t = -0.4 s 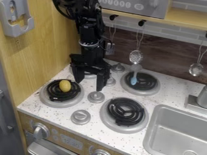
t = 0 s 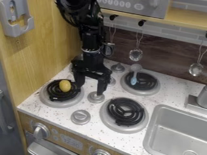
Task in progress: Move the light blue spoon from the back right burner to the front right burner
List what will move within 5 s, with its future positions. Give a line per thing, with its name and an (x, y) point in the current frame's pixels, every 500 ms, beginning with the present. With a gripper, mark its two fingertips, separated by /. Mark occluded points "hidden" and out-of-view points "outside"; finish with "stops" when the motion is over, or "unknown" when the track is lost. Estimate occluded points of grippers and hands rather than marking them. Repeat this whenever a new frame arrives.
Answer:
light blue handled spoon: (135, 74) (135, 74) (135, 74) (135, 74) (135, 74) (134, 74) (135, 71) (133, 77) (129, 90) (125, 102) (125, 111)
black robot gripper: (79, 87)/(99, 95) (95, 85)/(115, 91) (111, 82)/(130, 88) (124, 82)/(143, 85) (125, 83)/(142, 85) (126, 83)/(139, 85) (128, 79)/(139, 81) (126, 86)/(137, 88) (121, 99)/(132, 101) (116, 109)/(129, 113) (109, 108)/(128, 114)

